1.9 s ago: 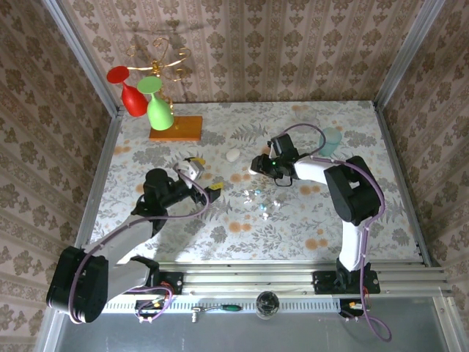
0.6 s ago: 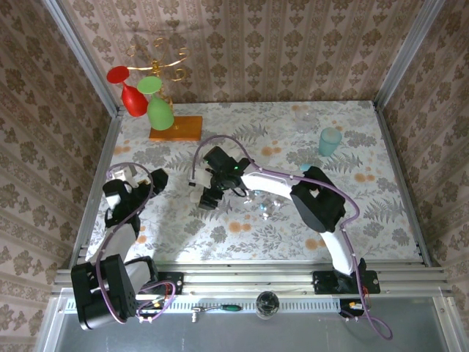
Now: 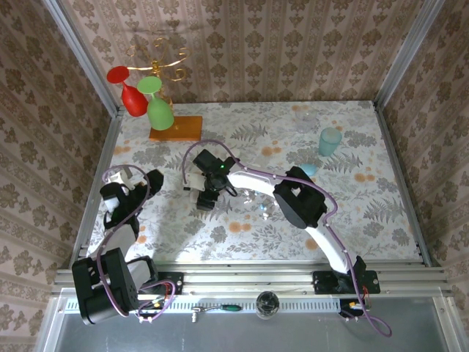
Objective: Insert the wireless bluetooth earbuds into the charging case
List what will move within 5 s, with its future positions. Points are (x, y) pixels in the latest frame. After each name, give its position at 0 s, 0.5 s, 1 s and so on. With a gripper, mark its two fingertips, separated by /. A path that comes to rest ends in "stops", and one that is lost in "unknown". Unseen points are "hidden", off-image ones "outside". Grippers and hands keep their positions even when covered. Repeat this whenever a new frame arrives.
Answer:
white charging case: (198, 197) (198, 197) (210, 191) (221, 185) (227, 184) (229, 182) (231, 174) (233, 172) (235, 174) (237, 174) (240, 176)
robot's left gripper: (143, 182)/(158, 171) (143, 183)/(158, 172) (146, 184)/(162, 173) (181, 182)/(195, 177) (215, 181)/(222, 179) (225, 181)/(228, 181) (227, 175)/(229, 177) (236, 176)/(237, 179) (235, 175)/(236, 179) (235, 173)/(236, 177) (227, 169)/(230, 182)
robot's right gripper: (201, 205)/(204, 187) (202, 204)/(203, 191) (204, 203)/(205, 193) (227, 188)/(229, 178) (232, 188)/(235, 178) (230, 185)/(233, 175) (232, 187)/(239, 169) (239, 178)/(244, 165) (243, 177)/(246, 166) (243, 174)/(244, 170) (247, 176)/(248, 173)

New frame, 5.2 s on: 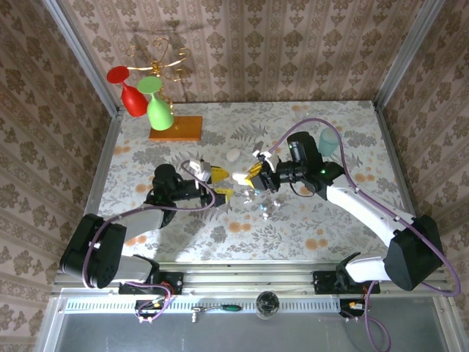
white charging case: (241, 178) (240, 184) (239, 182) (232, 179) (223, 177) (215, 175) (212, 177) stops
robot's left gripper: (229, 175)/(233, 191) (238, 183)/(239, 191) (239, 185)/(239, 189) (233, 183)/(234, 188) (223, 181)/(225, 185) (215, 179)/(217, 183) (211, 182)/(214, 185) stops
robot's right gripper: (246, 179)/(248, 175) (244, 185)/(245, 181) (241, 181)/(248, 166) (255, 161)/(273, 148) (261, 172)/(276, 170) (239, 191)/(252, 188) (238, 192)/(249, 187) (241, 195)/(252, 191) (242, 191)/(253, 187) (242, 193)/(249, 190) (244, 195)/(250, 193)

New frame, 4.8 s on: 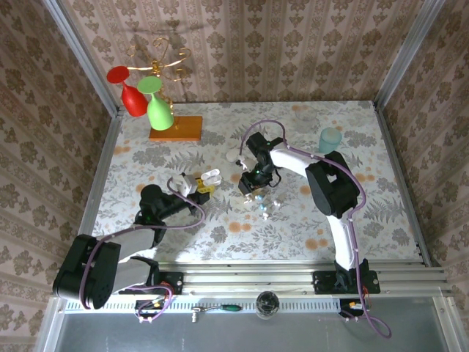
white charging case: (211, 177) (211, 177) (215, 179) (220, 180) (224, 181) (218, 175) (195, 165) (193, 165) (184, 165) (166, 162) (160, 161)
white earbud: (248, 195) (249, 197) (246, 192) (242, 187) (239, 182) (225, 180) (219, 196) (219, 196) (219, 196) (219, 197) hidden
robot's left gripper: (211, 182)/(213, 186) (211, 182)/(213, 186) (211, 182)/(214, 186) (217, 183)/(219, 187) (224, 186)/(225, 189) (218, 180)/(220, 183) (197, 171)/(200, 174) (195, 171)/(199, 174) (186, 170)/(190, 171) (164, 166)/(169, 167) (162, 168)/(166, 168)
robot's right gripper: (243, 193)/(250, 191) (245, 196)/(250, 193) (249, 193)/(253, 191) (250, 167)/(254, 163) (239, 172)/(242, 166) (236, 175)/(240, 166) (238, 174)/(250, 168) (230, 193)/(240, 190) (217, 192)/(227, 188) (213, 193)/(224, 185) (226, 199)/(236, 190)

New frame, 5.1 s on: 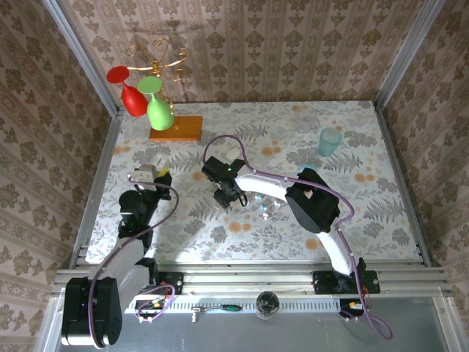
white charging case: (160, 161) (161, 163) (162, 163) (165, 165) (173, 167) (192, 170) (215, 171) (225, 170) (227, 169) stops
robot's left gripper: (162, 168)/(166, 168) (163, 170)/(167, 170) (163, 170)/(168, 171) (164, 170)/(168, 171) (166, 171)/(170, 171) (194, 172)/(197, 174) (216, 178)/(219, 180) (225, 178)/(228, 180) (228, 176)/(231, 178) stops
robot's right gripper: (226, 200)/(238, 190) (217, 186)/(230, 179) (224, 191)/(232, 187) (225, 193)/(232, 190) (228, 194)/(233, 192) (241, 173)/(245, 172) (241, 162)/(246, 161) (237, 157)/(241, 155) (236, 158)/(240, 157) (235, 158)/(239, 157) (232, 161)/(239, 159)

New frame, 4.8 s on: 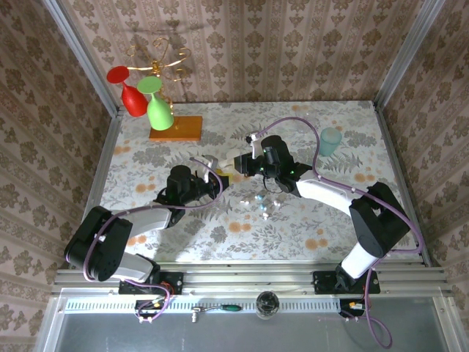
white charging case: (227, 166) (228, 164) (233, 166) (236, 168) (235, 167) (235, 165) (236, 164) (235, 164) (232, 163) (218, 157) (214, 159)
white earbud: hidden hidden (244, 163) (247, 167) (245, 167) (243, 167) (242, 167) (240, 166) (237, 164) (222, 158) (218, 159)
robot's left gripper: (228, 173)/(231, 175) (229, 171)/(232, 173) (233, 173)/(236, 176) (235, 173)/(237, 177) (234, 172)/(236, 176) (234, 171)/(236, 174) (235, 171)/(237, 174) (236, 171)/(238, 174) (233, 169)/(235, 172) (218, 164)/(221, 167) (214, 165)/(217, 167)
robot's right gripper: (234, 160)/(238, 159) (234, 159)/(245, 156) (251, 152)/(257, 151) (250, 161)/(254, 160) (249, 162)/(253, 161) (247, 164)/(251, 163) (244, 165)/(250, 164) (242, 164)/(248, 162) (240, 165)/(255, 161) (259, 182)/(270, 183) (245, 200)/(253, 200)

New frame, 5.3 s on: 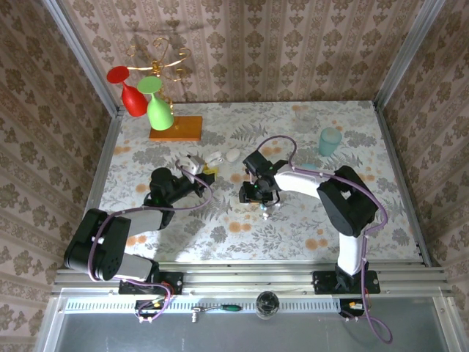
white charging case: (214, 159) (214, 161) (213, 162) (213, 163) (212, 163) (212, 164) (219, 167) (227, 170) (233, 172) stops
robot's left gripper: (214, 166)/(217, 169) (214, 167)/(216, 170) (213, 168)/(216, 171) (213, 169)/(216, 172) (212, 170)/(214, 173) (212, 170)/(214, 173) (217, 175)/(219, 178) (233, 178)/(235, 182) stops
robot's right gripper: (243, 200)/(252, 201) (244, 199)/(253, 199) (247, 204)/(255, 203) (243, 199)/(251, 197) (244, 201)/(252, 200) (247, 199)/(253, 197) (247, 171)/(252, 169) (236, 162)/(241, 160) (229, 167)/(233, 165) (225, 169)/(229, 166) (225, 168)/(229, 165)

